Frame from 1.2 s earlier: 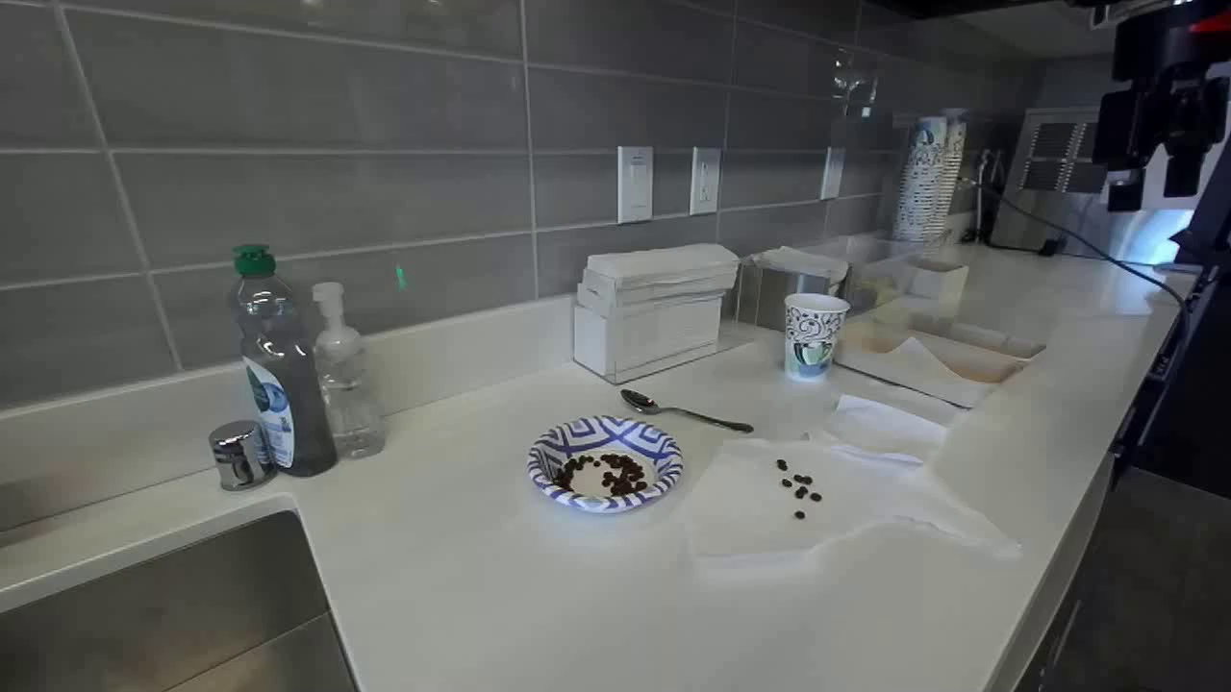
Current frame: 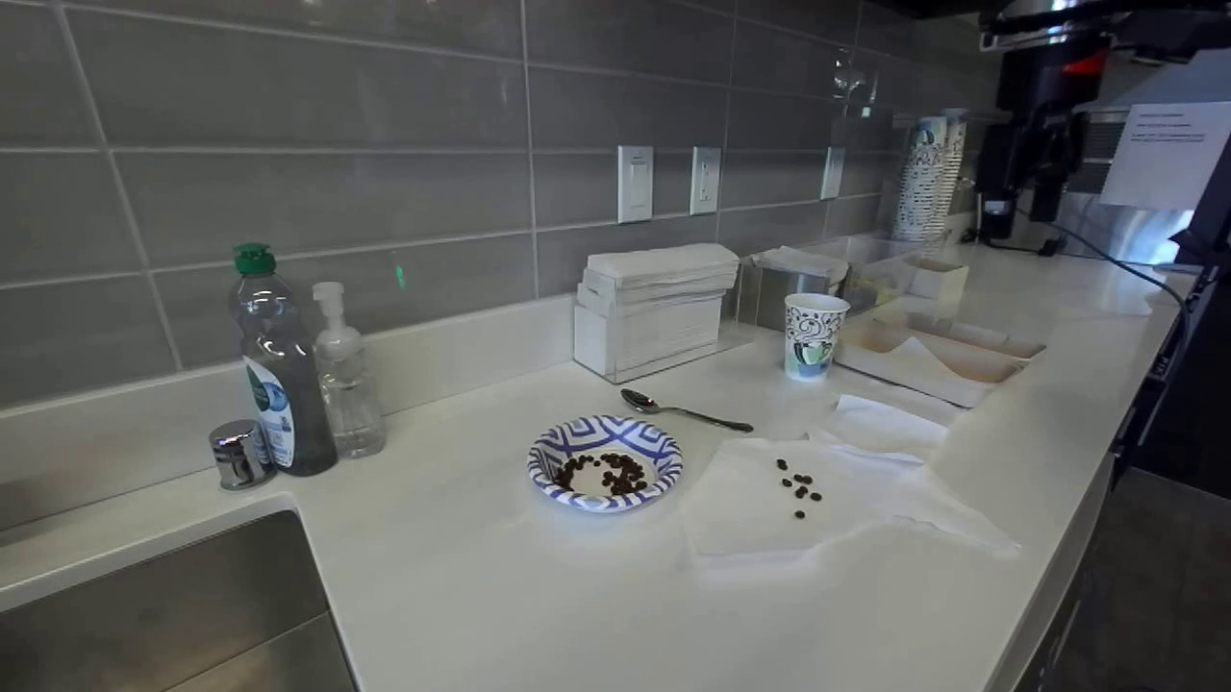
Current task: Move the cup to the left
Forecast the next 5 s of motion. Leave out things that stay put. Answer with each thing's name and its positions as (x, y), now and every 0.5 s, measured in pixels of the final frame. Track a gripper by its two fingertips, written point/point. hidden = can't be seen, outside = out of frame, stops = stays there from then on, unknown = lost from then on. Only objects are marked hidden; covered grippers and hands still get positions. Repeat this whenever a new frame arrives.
patterned paper cup: (812, 336) (812, 336) (812, 336) (812, 336) (810, 333) (799, 320) (769, 317) (750, 341) (747, 354) (743, 359) (739, 361)
gripper: (1040, 221)/(999, 238) (905, 264)/(869, 276) (838, 281)/(805, 291) (809, 309)/(789, 316) (801, 316)/(797, 318) (790, 286)/(789, 287) (754, 282)/(752, 282) (731, 312)/(729, 313) (728, 330)/(725, 331) (739, 326)/(714, 335) (831, 244)/(790, 254)

